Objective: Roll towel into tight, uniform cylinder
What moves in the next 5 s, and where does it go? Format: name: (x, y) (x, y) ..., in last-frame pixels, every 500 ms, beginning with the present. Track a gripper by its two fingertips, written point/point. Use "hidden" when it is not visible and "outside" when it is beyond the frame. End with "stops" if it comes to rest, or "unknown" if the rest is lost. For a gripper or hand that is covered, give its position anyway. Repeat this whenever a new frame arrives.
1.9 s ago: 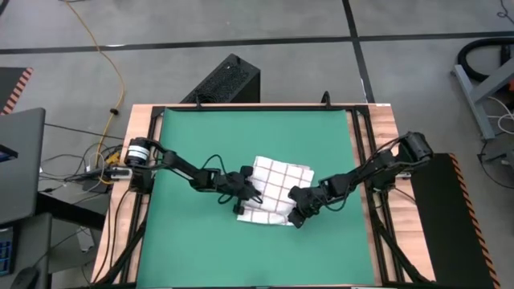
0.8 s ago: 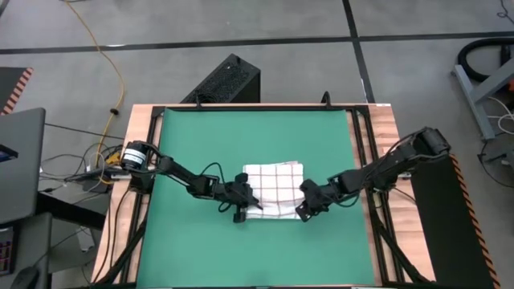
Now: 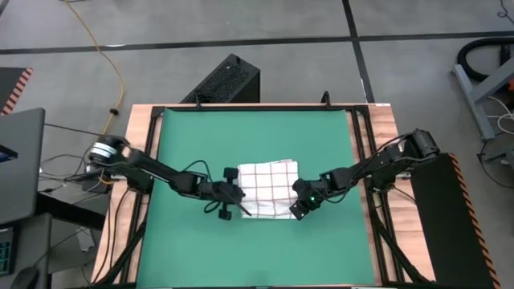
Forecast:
robot's left gripper: (247, 195)/(247, 195) (249, 221)/(249, 221) (258, 213)/(258, 213) (251, 206)/(251, 206) (246, 206)/(246, 206) (244, 204)/(244, 204) (243, 204)/(243, 204) (243, 204)/(243, 204) (248, 209)/(248, 209) (262, 208)/(262, 208) (254, 204)/(254, 204)
robot's right gripper: (295, 212)/(296, 212) (294, 212)/(295, 211) (295, 212)/(295, 211) (294, 212)/(295, 211) (289, 214)/(291, 210) (288, 205)/(289, 200) (293, 210)/(293, 204) (294, 206)/(295, 201) (294, 207)/(295, 202) stops

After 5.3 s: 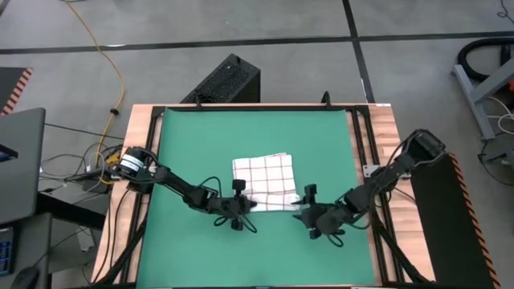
white checkered towel: (264, 183) (264, 183) (264, 182) (265, 187) (261, 191) (258, 193) (258, 191) (257, 191) (255, 194) (251, 195) (246, 196)
robot's left gripper: (251, 203)/(251, 203) (251, 204)/(251, 204) (251, 206)/(251, 206) (250, 211)/(250, 211) (249, 221)/(249, 221) (248, 227)/(248, 227) (247, 214)/(247, 214) (249, 212)/(249, 212) (243, 222)/(243, 222) (242, 226)/(242, 226) (241, 228)/(241, 228)
robot's right gripper: (292, 216)/(291, 204) (289, 210)/(288, 197) (291, 204)/(292, 197) (291, 211)/(291, 209) (287, 208)/(288, 207) (285, 198)/(286, 197) (285, 196)/(286, 195) (285, 198)/(286, 197) (283, 192)/(284, 191) (276, 193)/(277, 192) (272, 192)/(272, 191)

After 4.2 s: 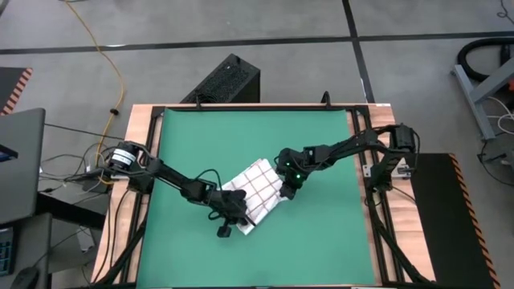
white checkered towel: (254, 195) (249, 196) (244, 196) (240, 196) (240, 195) (239, 194) (239, 194) (240, 190) stops
robot's left gripper: (243, 225)/(243, 225) (241, 227)/(241, 227) (239, 232)/(239, 232) (247, 223)/(247, 223) (258, 230)/(258, 230) (250, 218)/(250, 218) (254, 231)/(254, 231) (245, 209)/(245, 209) (238, 205)/(238, 205) (248, 229)/(248, 229) (244, 209)/(244, 209)
robot's right gripper: (281, 194)/(282, 193) (273, 190)/(274, 189) (271, 193)/(271, 192) stops

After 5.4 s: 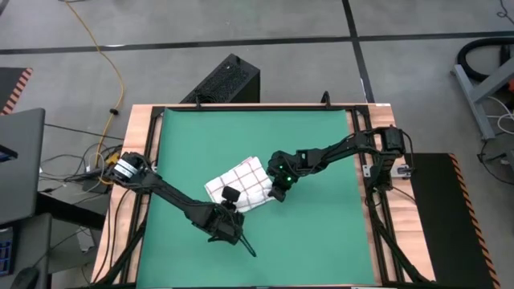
white checkered towel: (240, 187) (237, 189) (236, 189) (236, 189) (236, 189) (234, 189) (232, 189) (231, 189) (229, 189) (226, 188) (237, 192)
robot's left gripper: (236, 208)/(236, 208) (228, 210)/(228, 210) (227, 211)/(227, 211) (227, 210)/(227, 210) (227, 210)/(227, 210) (222, 211)/(222, 211) (220, 211)/(220, 211) (218, 210)/(218, 210) (218, 209)/(218, 209) (218, 209)/(218, 209) (222, 212)/(222, 212)
robot's right gripper: (269, 196)/(270, 194) (263, 194)/(264, 192) (259, 189)/(259, 182) (268, 206)/(264, 197) (261, 188)/(260, 182) (260, 188)/(259, 182) (258, 189)/(256, 181) (259, 200)/(253, 187) (259, 190)/(254, 178) (257, 184)/(256, 179) (268, 195)/(268, 193)

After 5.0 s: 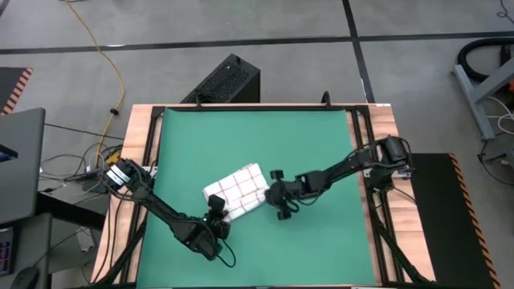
white checkered towel: (237, 192) (243, 208) (245, 217) (245, 219) (244, 219) (244, 218) (243, 218) (243, 214) (243, 210) (243, 206) (243, 204)
robot's left gripper: (222, 212)/(222, 212) (231, 233)/(231, 233) (229, 236)/(229, 236) (228, 236)/(228, 236) (229, 243)/(229, 243) (226, 251)/(224, 256) (232, 244)/(228, 253) (232, 234)/(231, 242) (226, 230)/(226, 230) (222, 219)/(222, 220) (224, 206)/(224, 207)
robot's right gripper: (268, 195)/(268, 193) (273, 221)/(273, 219) (276, 214)/(276, 212) (275, 213)/(275, 211) (273, 213)/(273, 211) stops

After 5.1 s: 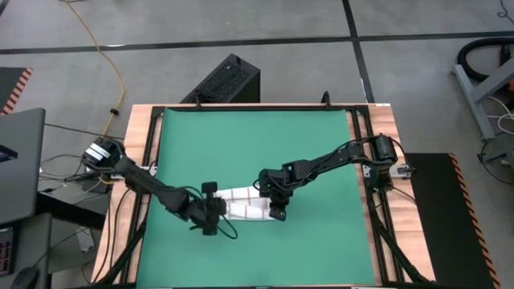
robot's left gripper: (222, 205)/(222, 206) (219, 208)/(219, 208) (216, 209)/(216, 210) (215, 208)/(215, 209) (214, 208)/(214, 209) (212, 208)/(212, 209) (212, 209)/(212, 210) (211, 209)/(211, 209) (211, 209)/(211, 210) (210, 205)/(210, 206) (209, 200)/(209, 201)
robot's right gripper: (272, 216)/(272, 214) (268, 211)/(268, 207) (264, 197)/(263, 192) (263, 191)/(262, 186) (264, 188)/(262, 183) (267, 196)/(265, 189) (263, 208)/(258, 196) (264, 202)/(260, 191) (269, 198)/(264, 187) (275, 212)/(268, 201) (270, 211)/(263, 202)

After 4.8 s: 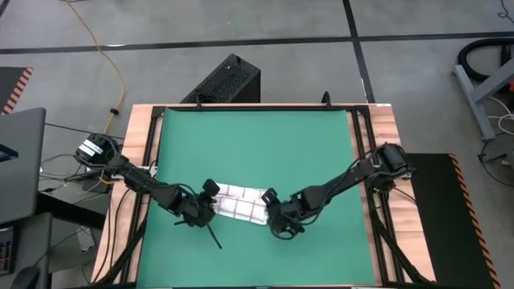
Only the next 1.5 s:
robot's right gripper: (272, 220)/(264, 210) (266, 211)/(261, 202) (260, 208)/(259, 206) (258, 213)/(256, 209)

